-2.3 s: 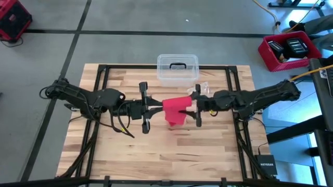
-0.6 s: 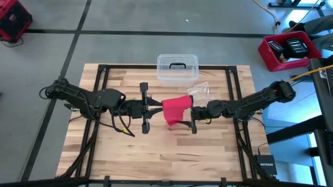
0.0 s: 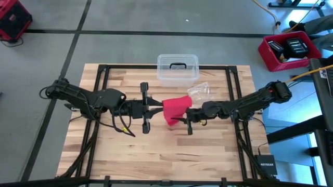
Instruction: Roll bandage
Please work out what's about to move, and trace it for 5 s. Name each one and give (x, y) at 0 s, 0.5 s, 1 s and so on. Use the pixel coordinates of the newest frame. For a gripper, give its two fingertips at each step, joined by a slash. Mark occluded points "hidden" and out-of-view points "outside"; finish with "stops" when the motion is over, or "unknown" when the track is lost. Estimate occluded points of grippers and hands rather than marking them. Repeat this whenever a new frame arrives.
red bandage: (176, 109) (178, 107) (182, 113) (186, 119) (192, 126) (189, 120) (186, 113) (183, 106) (181, 112) (180, 117) (177, 116)
robot's left gripper: (169, 107)/(169, 108) (169, 97)/(169, 98) (168, 93)/(169, 94) (170, 95)/(170, 96) (173, 109)/(173, 110) (173, 126)/(173, 127) (171, 133)/(171, 134) (171, 137)/(171, 138) (172, 139)/(172, 139) (173, 140)/(173, 141) (171, 132)/(171, 133)
robot's right gripper: (170, 118)/(170, 116) (174, 127)/(174, 127) (188, 137)/(188, 137) (192, 147)/(192, 147) (198, 142)/(198, 142) (202, 95)/(202, 95) (194, 67)/(194, 67) (176, 79)/(176, 79) (171, 100)/(171, 99) (170, 105)/(171, 98) (170, 104)/(171, 97)

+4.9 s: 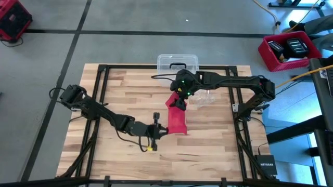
red bandage: (177, 115) (176, 118) (177, 129) (178, 122) (179, 115) (179, 110) (179, 114) (178, 118) (177, 121) (175, 122) (173, 124)
robot's left gripper: (171, 133)/(171, 134) (170, 132)/(170, 132) (170, 134)/(170, 134) (174, 128)/(174, 129) (173, 116)/(173, 116) (175, 111)/(175, 112) (175, 111)/(175, 112) (171, 122)/(171, 123) (172, 114)/(172, 115) (168, 113)/(168, 113) (168, 123)/(168, 124)
robot's right gripper: (170, 105)/(171, 98) (175, 108)/(176, 102) (174, 102)/(176, 94) (197, 108)/(197, 98) (189, 115)/(190, 106) (182, 120)/(184, 111) (182, 114)/(186, 106) (188, 110)/(193, 102) (187, 118)/(189, 109) (184, 122)/(184, 110) (178, 122)/(178, 110)

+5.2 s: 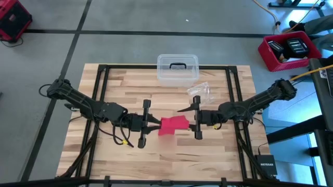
red bandage: (173, 125) (176, 124) (177, 123) (175, 121) (174, 119) (173, 118) (172, 119) (173, 118) (174, 116) (178, 122) (184, 128)
robot's left gripper: (167, 125)/(167, 126) (166, 130)/(166, 131) (160, 146)/(159, 147) (163, 127)/(163, 128) (168, 117)/(168, 118) (167, 118)/(167, 119) (167, 118)/(167, 119) (167, 119)/(167, 120) (163, 105)/(163, 106) (163, 103)/(163, 104) (165, 107)/(165, 108)
robot's right gripper: (178, 123)/(177, 112) (183, 107)/(183, 107) (191, 101)/(191, 101) (182, 110)/(182, 110) (183, 115)/(184, 106) (183, 125)/(183, 114) (173, 124)/(174, 114) (172, 123)/(172, 122) (179, 136)/(179, 135) (188, 149)/(187, 149) (195, 149)/(195, 149)

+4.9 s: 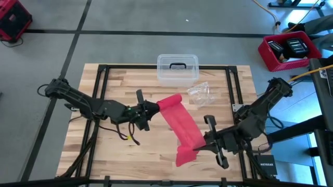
red bandage: (183, 128) (187, 131) (185, 106) (182, 112) (180, 116) (177, 110) (175, 108) (177, 110) (180, 113) (182, 116) (183, 117)
robot's left gripper: (164, 106)/(164, 107) (170, 117)/(170, 118) (171, 136)/(171, 136) (170, 149)/(170, 149) (175, 131)/(175, 131) (171, 118)/(171, 118) (169, 118)/(168, 119) (168, 130)/(167, 131) (172, 137)/(171, 138) (176, 119)/(175, 120) (177, 112)/(177, 113)
robot's right gripper: (194, 150)/(194, 150) (197, 129)/(197, 129) (191, 76)/(191, 75) (176, 82)/(176, 82) (175, 103)/(175, 102) (176, 107)/(177, 101) (177, 103)/(179, 98) (179, 86)/(183, 81) (188, 97)/(191, 91) (197, 105)/(199, 97) (193, 115)/(192, 105)

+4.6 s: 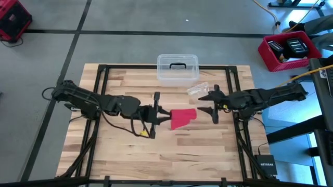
red bandage: (182, 117) (183, 117) (183, 116) (184, 121) (183, 113) (183, 112) (183, 111) (183, 111) (184, 112) (187, 115) (193, 121)
robot's left gripper: (176, 117)/(176, 118) (177, 112)/(177, 113) (176, 117)/(176, 118) (171, 140)/(171, 140) (174, 119)/(174, 120) (176, 112)/(176, 113) (176, 113)/(176, 114) (176, 114)/(176, 114) (176, 112)/(176, 112) (175, 96)/(175, 97) (177, 99)/(177, 100)
robot's right gripper: (197, 108)/(198, 99) (190, 118)/(189, 108) (181, 113)/(181, 111) (188, 94)/(189, 94) (182, 106)/(182, 105) (183, 110)/(183, 103) (192, 113)/(191, 104) (181, 119)/(181, 110) (181, 123)/(181, 123) (191, 145)/(191, 145) (200, 150)/(200, 150)

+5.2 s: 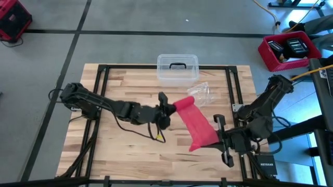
red bandage: (196, 124) (198, 122) (192, 119) (188, 124) (188, 113) (184, 114) (181, 114) (180, 114) (182, 117) (177, 135) (178, 135)
robot's left gripper: (179, 106)/(179, 107) (179, 133)/(179, 134) (177, 149)/(177, 149) (178, 146)/(178, 146) (180, 116)/(180, 117) (176, 120)/(176, 121) (172, 130)/(172, 130) (173, 134)/(172, 134) (170, 137)/(170, 137) (172, 141)/(172, 142) (174, 136)/(174, 136)
robot's right gripper: (202, 147)/(202, 147) (205, 112)/(205, 112) (190, 89)/(190, 89) (182, 107)/(182, 107) (181, 119)/(181, 119) (182, 114)/(182, 108) (181, 107)/(183, 100) (184, 101)/(185, 95) (188, 104)/(191, 100) (186, 95)/(190, 91) (197, 98)/(200, 93)

